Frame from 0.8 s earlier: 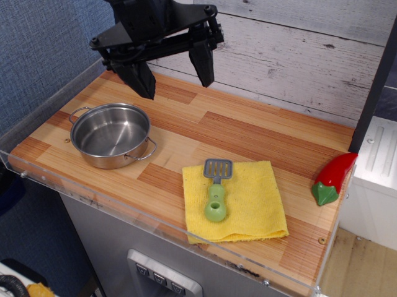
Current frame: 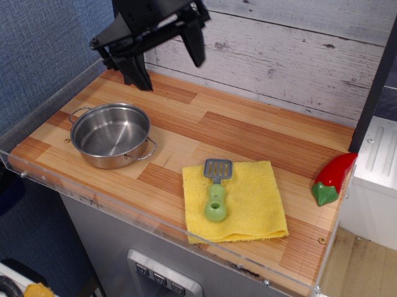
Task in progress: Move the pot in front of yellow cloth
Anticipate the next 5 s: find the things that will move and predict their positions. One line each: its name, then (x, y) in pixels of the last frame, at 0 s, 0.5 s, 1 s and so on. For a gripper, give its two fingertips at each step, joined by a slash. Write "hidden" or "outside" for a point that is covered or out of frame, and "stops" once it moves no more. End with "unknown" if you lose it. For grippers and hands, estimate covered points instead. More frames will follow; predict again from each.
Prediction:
silver metal pot: (112, 135) (112, 135) (112, 135) (112, 135) (112, 135) (112, 135) (108, 142) (106, 141) (120, 106) (160, 76) (218, 72)
black robot gripper: (149, 90)/(200, 66) (131, 85)/(176, 62) (125, 104)/(167, 85) (124, 121)/(166, 104) (123, 137)/(164, 123) (130, 144)/(163, 133) (142, 140)/(153, 137) (140, 138)/(150, 135) (152, 100)/(162, 98) (193, 69)/(203, 68) (250, 66)/(261, 65)

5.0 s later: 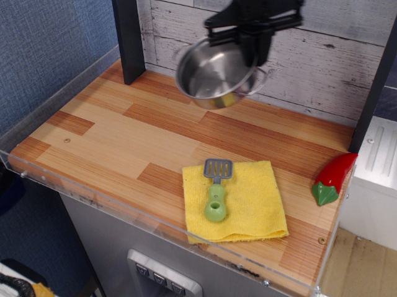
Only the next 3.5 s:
silver metal pot: (218, 72) (234, 99) (248, 117) (253, 126) (254, 129) stops
black robot gripper: (250, 66)/(261, 65) (264, 96)/(276, 95) (278, 117)/(290, 117) (284, 131)/(296, 131) (280, 140)/(301, 139) (270, 142)/(311, 138) (265, 126)/(313, 122) (269, 89)/(320, 79)

